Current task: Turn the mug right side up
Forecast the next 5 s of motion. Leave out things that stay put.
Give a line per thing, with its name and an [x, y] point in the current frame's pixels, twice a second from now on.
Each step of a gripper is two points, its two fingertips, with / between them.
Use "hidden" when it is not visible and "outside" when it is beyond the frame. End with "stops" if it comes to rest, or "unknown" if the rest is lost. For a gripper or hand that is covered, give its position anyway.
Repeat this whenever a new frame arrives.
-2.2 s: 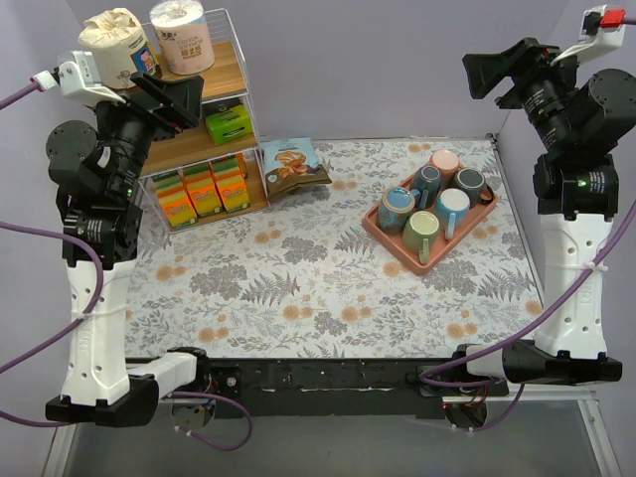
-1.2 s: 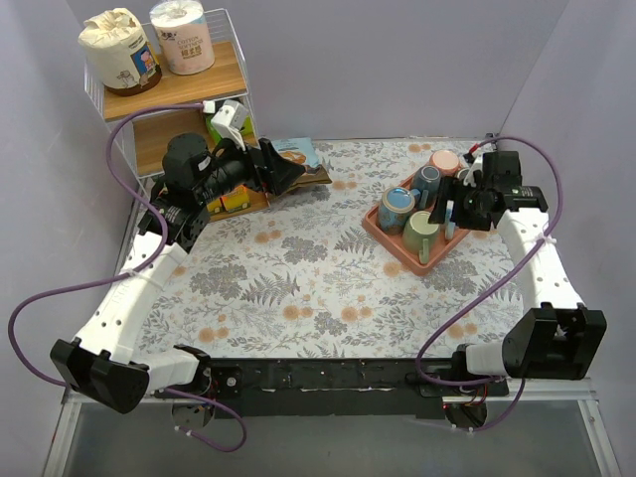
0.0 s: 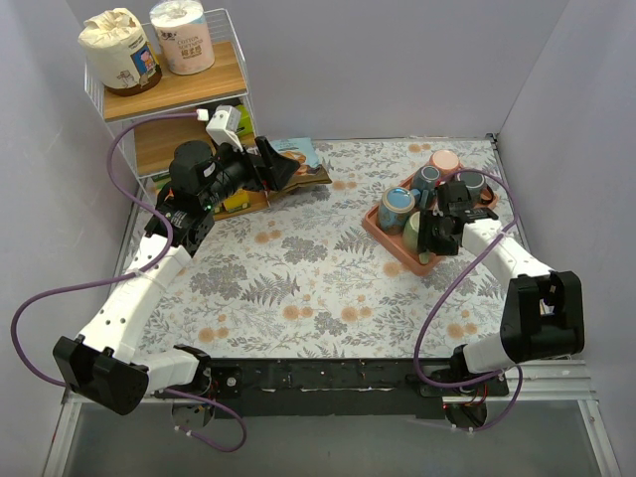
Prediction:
green mug: [421, 234] [421, 232] [418, 231] [406, 219] [388, 193] [373, 172] [367, 170] [365, 170] [366, 172] [369, 174] [345, 183]
robot's left gripper: [269, 160]/[299, 163] [268, 160]/[299, 163] [271, 169]/[301, 173] [292, 202]/[313, 202] [319, 210]/[329, 205] [359, 223]/[362, 215] [366, 206]/[365, 203] [367, 200]/[366, 198] [368, 201]/[368, 200] [368, 202]/[368, 201] [347, 197]/[347, 195]
robot's right gripper: [419, 251]/[435, 252] [420, 245]/[427, 245] [422, 244]/[425, 244] [413, 236]/[416, 236] [388, 207]/[390, 208] [374, 189]/[375, 190] [371, 187]/[372, 188] [368, 189]/[369, 190] [368, 192]/[368, 193] [365, 196]/[368, 199] [361, 200]/[367, 206]

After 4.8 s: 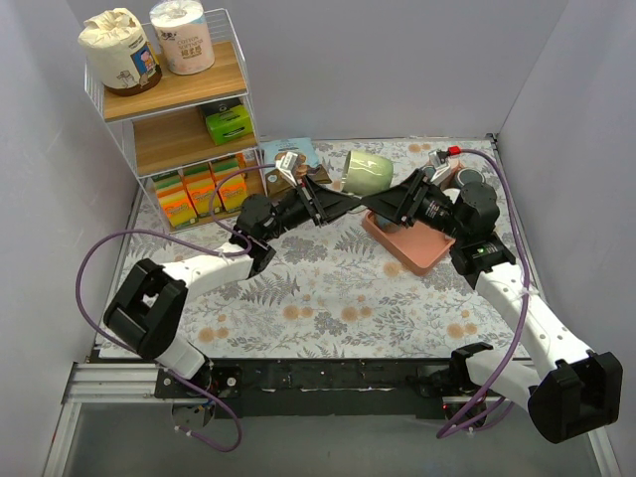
green mug: [367, 176] [313, 193] [259, 210] [211, 224] hidden hidden hidden hidden [179, 254] stops
robot's left gripper: [359, 200]/[359, 198] [324, 196]/[325, 194] [266, 216]/[270, 214] [215, 249]/[219, 246] [186, 267]/[189, 264] [185, 265]/[189, 262] [184, 268]/[194, 256] [175, 268]/[197, 238] [178, 222]/[207, 198] [222, 211]/[249, 197] [239, 211]/[264, 198]
robot's right gripper: [362, 198]/[367, 203] [359, 206]/[366, 215] [362, 212]/[370, 223] [361, 213]/[370, 224] [365, 215]/[374, 226] [365, 217]/[373, 227] [365, 216]/[373, 226] [368, 212]/[384, 224] [388, 195]/[413, 201] [443, 218]/[468, 226] [443, 226]/[462, 230]

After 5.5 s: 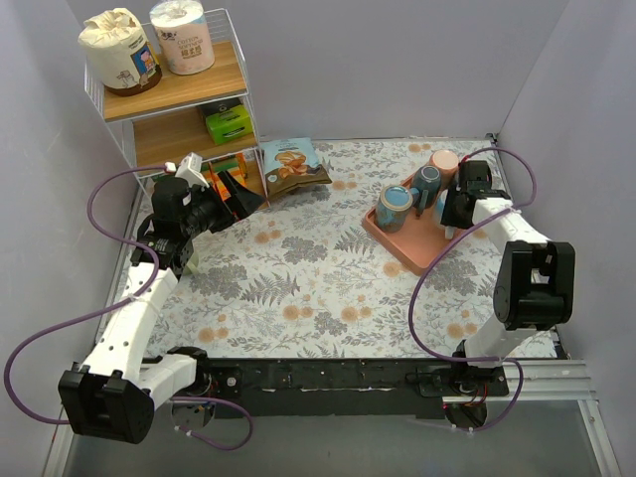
light blue and white mug: [452, 209] [451, 207] [449, 205] [432, 180] [405, 144] [326, 154] [295, 162] stops
robot's left gripper: [239, 211]/[264, 198] [240, 211]/[264, 198] [241, 211]/[265, 198] [251, 211]/[273, 200] [279, 201]/[294, 197] [315, 201]/[323, 200] [306, 189]/[312, 186] [303, 192]/[307, 191] stops
robot's right gripper: [448, 223]/[458, 225] [450, 223]/[454, 223] [449, 222]/[453, 223] [449, 197]/[454, 198] [406, 164]/[409, 164] [332, 175]/[333, 175] [304, 185]/[304, 185] [304, 183]/[304, 183] [302, 185]/[303, 186] [300, 182]/[301, 183] [299, 186]/[302, 187]

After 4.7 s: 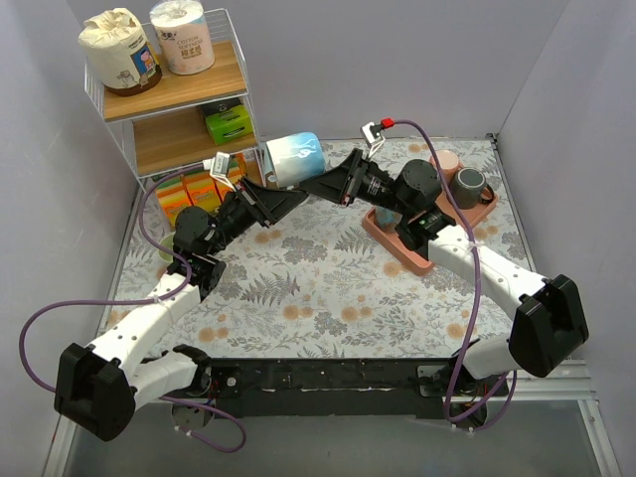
light blue and white mug: [295, 161] [290, 158] [269, 157] [246, 180] [232, 218] [225, 232] hidden [219, 241] stops
robot's left gripper: [306, 192]/[307, 192] [303, 193]/[304, 192] [279, 172]/[282, 171] [250, 209]/[255, 208] [236, 247]/[241, 246] [225, 260]/[230, 258] [219, 255]/[227, 251] [206, 249]/[237, 234] [205, 215]/[236, 199] [237, 209]/[266, 198] [249, 205]/[277, 195]
robot's right gripper: [299, 183]/[301, 184] [303, 186]/[309, 188] [342, 180]/[350, 184] [354, 189]/[365, 197] [360, 188]/[371, 196] [368, 187]/[379, 197] [375, 185]/[385, 195] [382, 189]/[392, 198] [405, 189]/[424, 197] [425, 196]/[445, 203] [424, 192]/[443, 196]

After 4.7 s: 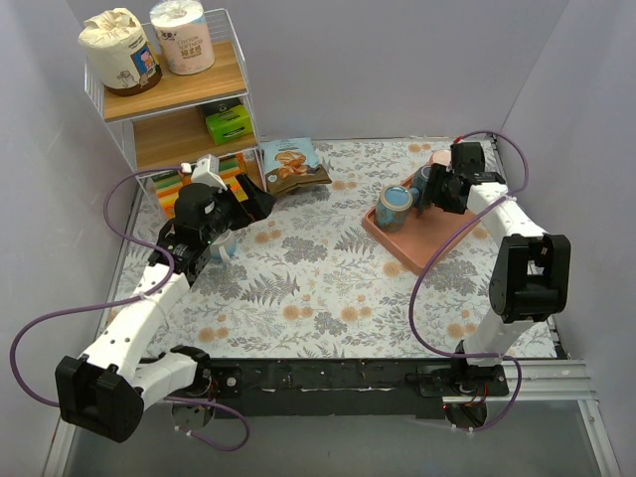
dark teal mug: [425, 185] [425, 185] [425, 185] [425, 185] [425, 185] [425, 185] [427, 180] [433, 162] [404, 151] [365, 147] [354, 143]
robot's left gripper: [246, 207]/[274, 197] [250, 205]/[277, 195] [250, 205]/[278, 195] [250, 204]/[278, 195] [250, 205]/[277, 196] [249, 206]/[277, 196] [251, 207]/[278, 198] [255, 209]/[282, 200] [282, 206]/[303, 200] [331, 199]/[337, 198] [349, 186]/[350, 189]
robot's right gripper: [424, 202]/[443, 208] [423, 191]/[439, 195] [421, 194]/[436, 197] [423, 194]/[434, 197] [422, 197]/[432, 199] [426, 198]/[430, 198] [428, 197]/[430, 197] [438, 178]/[441, 178] [411, 164]/[414, 165] [364, 166]/[366, 167] [353, 163]/[354, 163]

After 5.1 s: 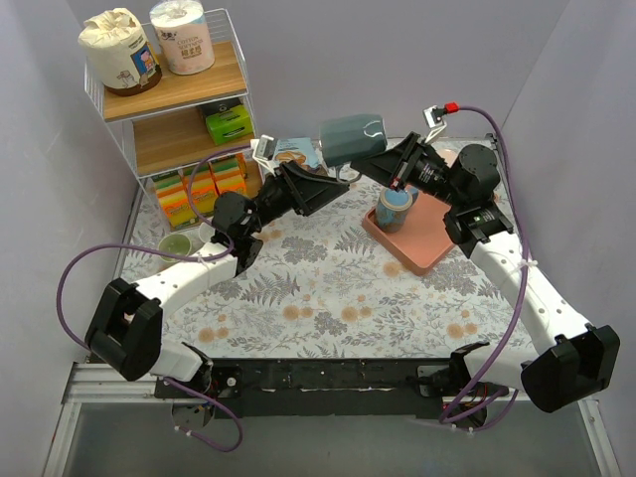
dark teal mug: [353, 142] [347, 148] [348, 148] [346, 152] [329, 150] [309, 149] [285, 185] [270, 211] [262, 230] stops
robot's left gripper: [349, 182]/[348, 185] [351, 179]/[350, 179] [351, 179]/[351, 178] [349, 182]/[348, 182] [337, 179]/[337, 179] [312, 175]/[314, 175] [286, 206]/[290, 205] [267, 233]/[272, 232] [262, 246]/[266, 245] [259, 245]/[268, 243] [245, 244]/[279, 238]
robot's right gripper: [352, 162]/[353, 163] [347, 169]/[348, 169] [347, 170]/[347, 170] [345, 174]/[349, 174] [344, 174]/[354, 171] [353, 181]/[369, 182] [358, 179]/[375, 182] [359, 179]/[376, 182] [358, 182]/[375, 185] [359, 186]/[376, 189] [364, 200]/[385, 202]

